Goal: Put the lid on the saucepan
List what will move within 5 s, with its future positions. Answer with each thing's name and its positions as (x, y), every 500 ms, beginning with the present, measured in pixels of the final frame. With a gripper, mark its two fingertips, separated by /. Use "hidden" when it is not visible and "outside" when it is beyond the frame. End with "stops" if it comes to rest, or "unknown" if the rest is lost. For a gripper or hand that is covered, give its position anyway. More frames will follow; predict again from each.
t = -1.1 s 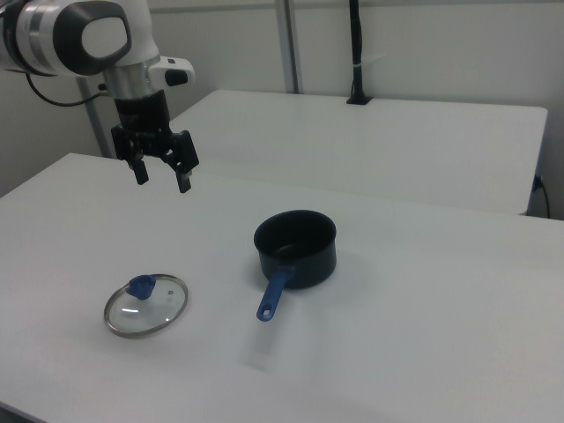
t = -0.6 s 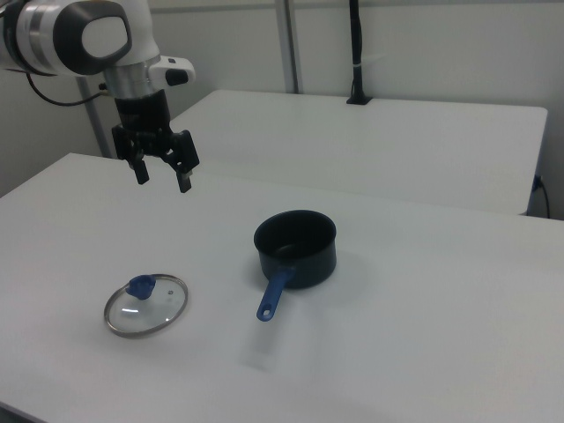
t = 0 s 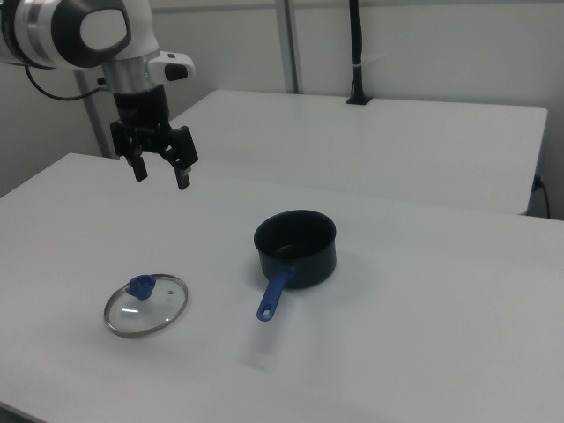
glass lid with blue knob: (146, 303) (146, 303) (146, 303) (146, 303) (146, 303) (146, 303) (146, 303) (145, 295) (145, 287) (174, 268) (210, 247)
gripper: (182, 186)/(143, 179) (185, 183)/(146, 177) (174, 205)/(133, 199) (151, 242)/(111, 240) (150, 261)/(112, 261) (153, 280)/(116, 282) (157, 289)/(124, 292) (153, 291)/(128, 294) (152, 278)/(126, 280) (148, 242)/(122, 244) (192, 208)/(167, 209)

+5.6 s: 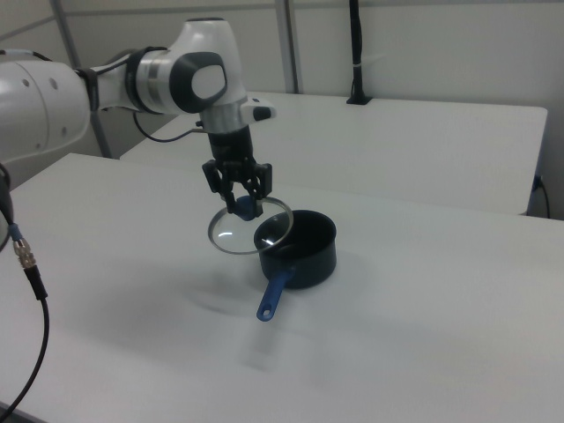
glass lid with blue knob: (250, 224) (262, 224) (273, 224) (283, 225) (286, 226) (288, 226) (291, 226) (295, 226) (296, 228) stops
gripper: (257, 215)/(233, 212) (277, 220)/(253, 217) (284, 217)/(261, 214) (290, 216)/(268, 212) (295, 216)/(272, 213) (295, 217)/(273, 213) (298, 217)/(276, 213) (302, 216)/(280, 213) (304, 221)/(281, 218) (301, 223)/(278, 220) (305, 224)/(270, 220)

